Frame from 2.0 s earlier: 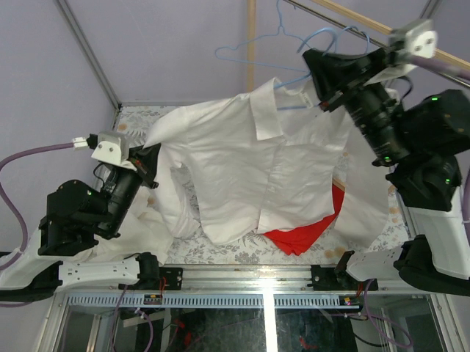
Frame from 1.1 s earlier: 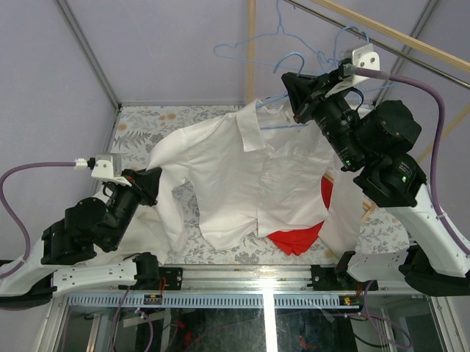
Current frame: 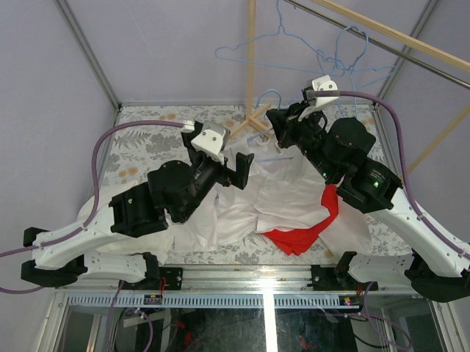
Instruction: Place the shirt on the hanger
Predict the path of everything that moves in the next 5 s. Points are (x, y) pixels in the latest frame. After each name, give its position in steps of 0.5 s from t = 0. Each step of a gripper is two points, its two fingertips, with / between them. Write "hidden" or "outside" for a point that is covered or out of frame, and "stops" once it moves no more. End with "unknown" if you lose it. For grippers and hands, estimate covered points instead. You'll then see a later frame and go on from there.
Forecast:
light blue hanger: (280, 142) (279, 144) (279, 145) (279, 146) (278, 148) (274, 152) (270, 152) (267, 144) (266, 141) (270, 136) (283, 135)
robot's left gripper: (220, 138)/(252, 153) (229, 136)/(252, 144) (232, 141)/(248, 147) (239, 144)/(239, 144) (224, 142)/(224, 142) (214, 134)/(214, 134) (220, 137)/(220, 137) (231, 140)/(231, 140) (238, 141)/(238, 141) (237, 146)/(237, 146) (235, 141)/(256, 156)
robot's right gripper: (270, 112)/(270, 111) (268, 113)/(268, 113) (268, 114)/(268, 114) (269, 116)/(269, 115) (270, 116)/(270, 116) (260, 127)/(260, 127) (258, 130)/(258, 130) (256, 118)/(257, 118) (254, 115)/(255, 115) (258, 110)/(258, 110) (261, 109)/(262, 109)

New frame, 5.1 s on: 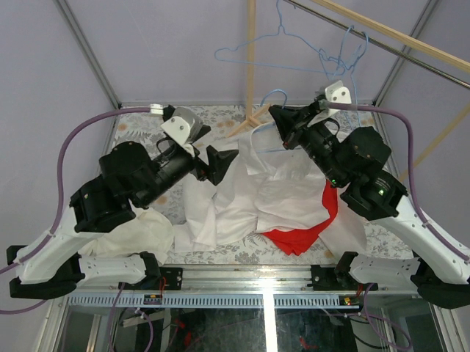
white collared shirt: (270, 191) (275, 197) (275, 201) (275, 202) (271, 206) (260, 209) (248, 215) (254, 224) (260, 231) (262, 231) (274, 228)
light blue hanger: (286, 134) (295, 147) (292, 155) (291, 158) (279, 167) (251, 181) (233, 190) (247, 201) (262, 211) (265, 213) (293, 206)
robot's left gripper: (213, 129)/(238, 149) (221, 144)/(238, 172) (238, 162)/(246, 180) (249, 176)/(251, 180) (236, 183)/(236, 183) (215, 196)/(215, 196) (202, 204)/(202, 204) (217, 216)/(217, 216) (225, 218)/(225, 218) (227, 209)/(227, 220) (235, 167)/(250, 191)
robot's right gripper: (272, 107)/(272, 107) (281, 124)/(281, 123) (276, 135)/(276, 135) (275, 136)/(275, 135) (272, 154)/(281, 141) (294, 200)/(302, 172) (308, 207)/(315, 172) (292, 220)/(292, 193) (284, 226)/(283, 211) (286, 222)/(286, 221) (310, 225)/(311, 224)

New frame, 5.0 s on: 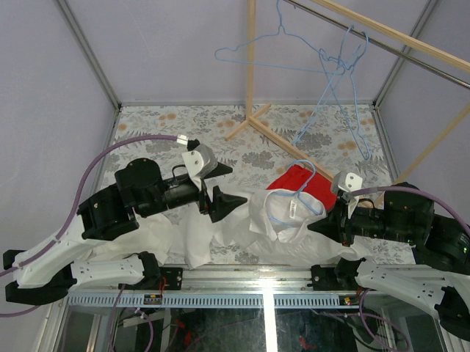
white collared shirt: (274, 229) (278, 223) (284, 223) (289, 222) (293, 214) (293, 207) (289, 205) (283, 200) (292, 188) (317, 179) (337, 170)
light blue hanger: (292, 207) (308, 202) (321, 202) (332, 199) (341, 191) (338, 181) (321, 174) (304, 164) (327, 154) (367, 144) (403, 139)
thin blue wire hanger: (348, 89) (348, 89) (348, 89) (348, 89) (348, 89) (347, 90) (344, 89) (338, 84) (343, 82) (339, 83) (338, 82)
robot's left gripper: (235, 172)/(247, 198) (245, 149)/(271, 167) (239, 145)/(266, 159) (235, 146)/(263, 160) (236, 147)/(264, 160) (237, 148)/(264, 161) (234, 149)/(261, 161) (234, 149)/(261, 161) (239, 150)/(266, 162) (236, 149)/(263, 162) (235, 149)/(262, 163)
robot's right gripper: (307, 225)/(308, 224) (322, 225)/(322, 224) (329, 227)/(329, 227) (335, 222)/(336, 222) (338, 206)/(339, 206) (333, 197)/(333, 197) (316, 195)/(317, 195) (309, 182)/(309, 182) (321, 173)/(322, 173) (356, 163)/(357, 163) (390, 159)/(390, 160)

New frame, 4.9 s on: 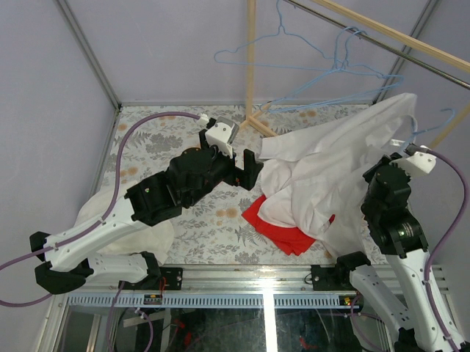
white collared shirt: (335, 172) (348, 156) (348, 157) (345, 160) (348, 153) (350, 150) (348, 154) (346, 159) stops
light blue hanger: (401, 141) (416, 125) (408, 117) (396, 108) (398, 100) (402, 96) (401, 99) (396, 104) stops
robot's left gripper: (235, 149)/(262, 162) (235, 149)/(262, 163) (236, 150)/(262, 163) (234, 150)/(261, 164) (234, 151)/(261, 164) (235, 151)/(261, 164) (234, 152)/(261, 165) (233, 154)/(259, 167) (235, 155)/(261, 168) (238, 163)/(263, 176) (236, 167)/(261, 179)
robot's right gripper: (385, 160)/(385, 160) (401, 144)/(401, 145) (386, 137)/(387, 138) (386, 128)/(386, 129) (392, 121)/(393, 122) (395, 120)/(396, 121) (392, 123)/(392, 124) (385, 124)/(401, 130) (385, 138)/(414, 150) (391, 172)/(419, 184) (391, 183)/(422, 186)

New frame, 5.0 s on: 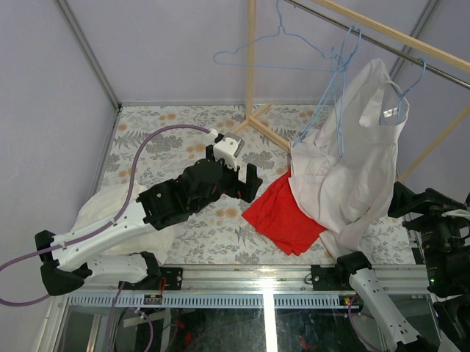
robot's left gripper: (236, 166)/(261, 179) (230, 171)/(255, 181) (214, 174)/(238, 177) (176, 176)/(202, 174) (169, 182)/(195, 179) (171, 183)/(197, 180) (174, 183)/(200, 181) (172, 183)/(197, 180) (179, 184)/(204, 182) (186, 184)/(211, 183) (187, 184)/(212, 183)
robot's right gripper: (397, 181)/(428, 188) (328, 189)/(348, 178) (308, 200)/(323, 193) (310, 195)/(329, 193) (302, 203)/(321, 201) (309, 199)/(326, 202) (315, 192)/(315, 192) (315, 139)/(320, 141) (305, 167)/(318, 168) (305, 213)/(314, 214) (324, 222)/(336, 230)

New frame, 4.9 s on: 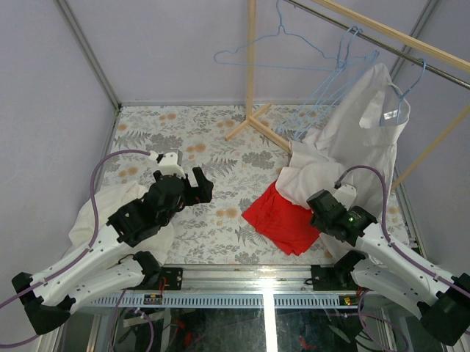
white collared shirt: (348, 161) (351, 163) (351, 162) (351, 158) (353, 153) (355, 147) (356, 143) (370, 136) (378, 133) stops
light blue hanger: (394, 107) (396, 108) (395, 108) (396, 107) (394, 105) (392, 103) (390, 101) (400, 84) (406, 75) stops
thin blue wire hanger: (280, 50) (280, 50) (279, 49) (279, 49) (279, 49) (278, 49) (278, 48) (286, 43) (292, 40) stops
thin blue wire hanger: (325, 81) (330, 82) (329, 83) (330, 84) (328, 82) (325, 79) (323, 76) (340, 67) (349, 63) stops
thin blue wire hanger: (337, 84) (339, 85) (338, 87) (343, 88) (343, 88) (342, 87) (343, 87) (350, 73) (358, 67) (362, 66) (357, 67)
wooden clothes rack with metal rail: (360, 99) (360, 99) (360, 99) (360, 99) (359, 99) (359, 98) (358, 98) (368, 85) (372, 80) stops
robot's right gripper: (316, 220)/(328, 225) (327, 227)/(340, 238) (315, 192)/(326, 196) (323, 176)/(334, 181) (329, 153)/(340, 157) (312, 142)/(323, 144) (299, 166)/(308, 167) (317, 157)/(326, 159) (300, 132)/(311, 132) (285, 124)/(295, 121) (274, 129)/(277, 126)

